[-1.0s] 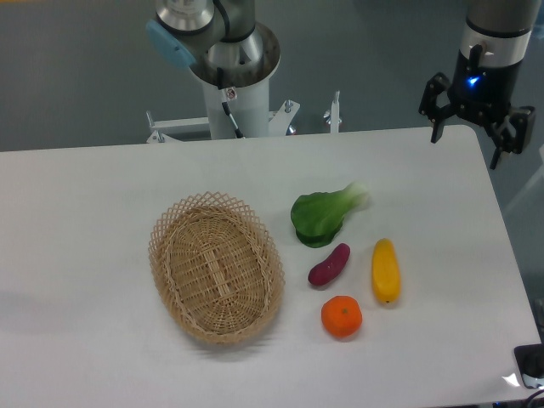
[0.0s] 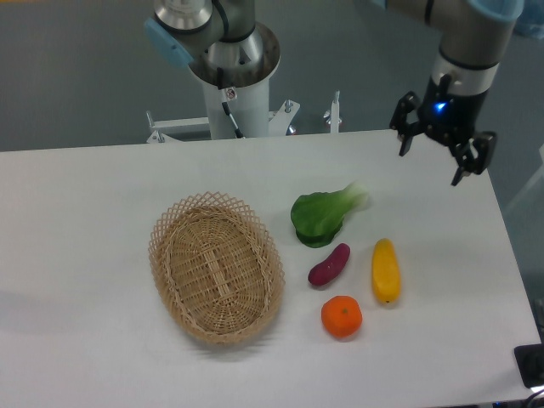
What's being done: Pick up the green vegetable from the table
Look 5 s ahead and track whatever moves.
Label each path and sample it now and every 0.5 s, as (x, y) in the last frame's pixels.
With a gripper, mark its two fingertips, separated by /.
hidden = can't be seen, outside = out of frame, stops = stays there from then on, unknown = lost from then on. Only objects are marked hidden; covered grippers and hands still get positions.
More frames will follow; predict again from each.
green bok choy: (324, 214) (324, 214) (324, 214) (324, 214) (324, 214) (324, 214) (324, 214) (324, 214) (325, 216) (329, 218) (338, 221)
gripper: (456, 178)/(407, 152) (403, 194)/(365, 164) (381, 199)/(352, 167) (367, 195)/(342, 163) (365, 199)/(338, 170) (359, 201)/(332, 172) (361, 207)/(333, 180) (359, 206)/(337, 184) (357, 203)/(343, 189) (356, 201)/(346, 192) (372, 200)/(361, 190)

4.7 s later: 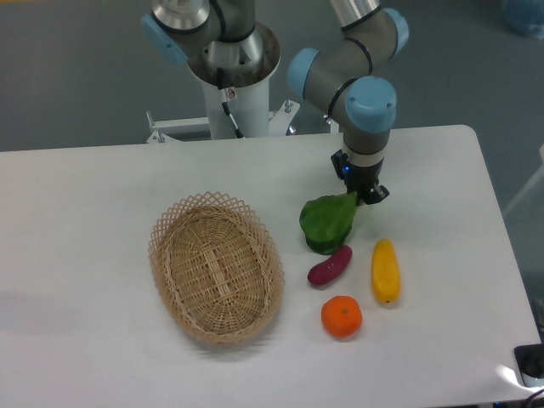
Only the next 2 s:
green bok choy: (332, 220) (343, 222) (354, 224) stops
gripper: (361, 202)/(351, 192) (380, 198)/(369, 189) (388, 203)/(373, 194) (378, 210)/(360, 202) (383, 207)/(364, 199)

